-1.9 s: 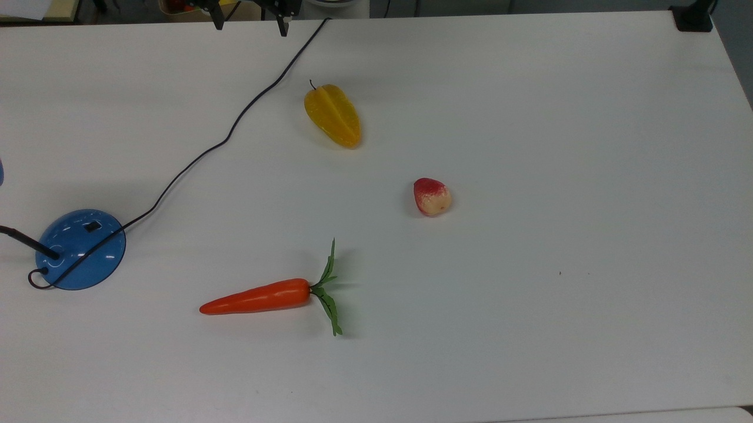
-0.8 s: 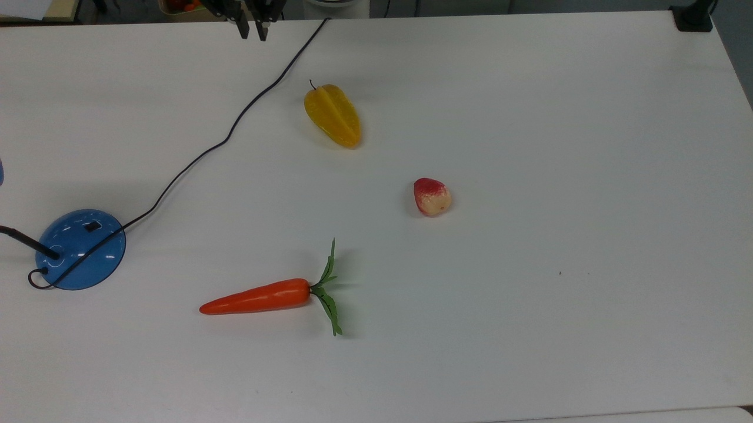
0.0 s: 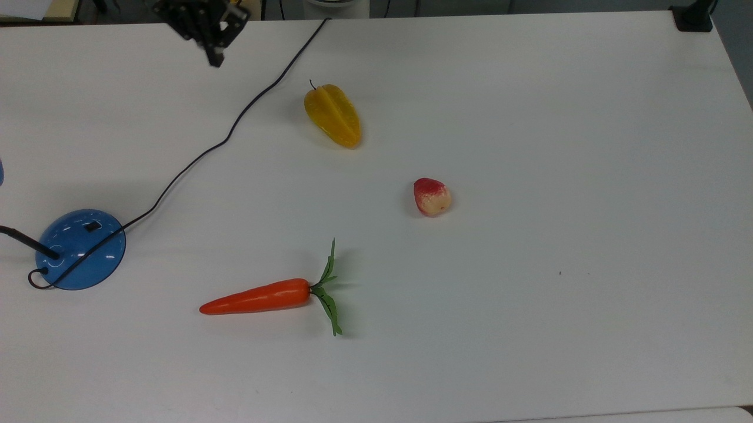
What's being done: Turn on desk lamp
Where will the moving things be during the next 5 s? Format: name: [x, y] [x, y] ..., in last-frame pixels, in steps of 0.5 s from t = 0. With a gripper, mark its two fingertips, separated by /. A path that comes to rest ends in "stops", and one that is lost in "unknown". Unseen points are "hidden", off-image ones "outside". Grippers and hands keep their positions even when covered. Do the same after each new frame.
gripper: [215, 63]/[216, 64] [149, 108]/[149, 108] [98, 153]/[98, 154] [87, 200]/[87, 200] [87, 218]/[87, 218] [77, 215]/[78, 215] [81, 219]/[82, 219] [91, 223]/[92, 223] [91, 226]/[91, 226] [90, 229]/[90, 229] [89, 233]/[89, 233]

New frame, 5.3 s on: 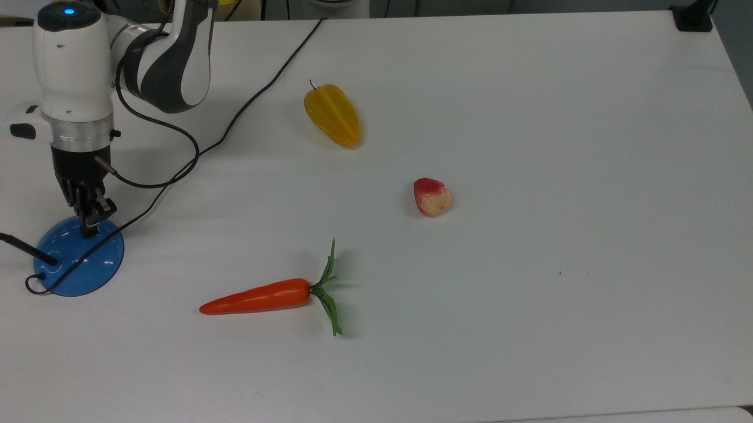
gripper: [89, 234]/[89, 234] [88, 235]/[88, 236] [87, 236]/[88, 237] [83, 239]/[84, 239] [83, 239]/[83, 240] [83, 240]/[83, 240] [81, 240]/[82, 240] [77, 217]/[77, 218] [170, 166]/[171, 167] [223, 91]/[256, 99] [245, 36]/[303, 41]

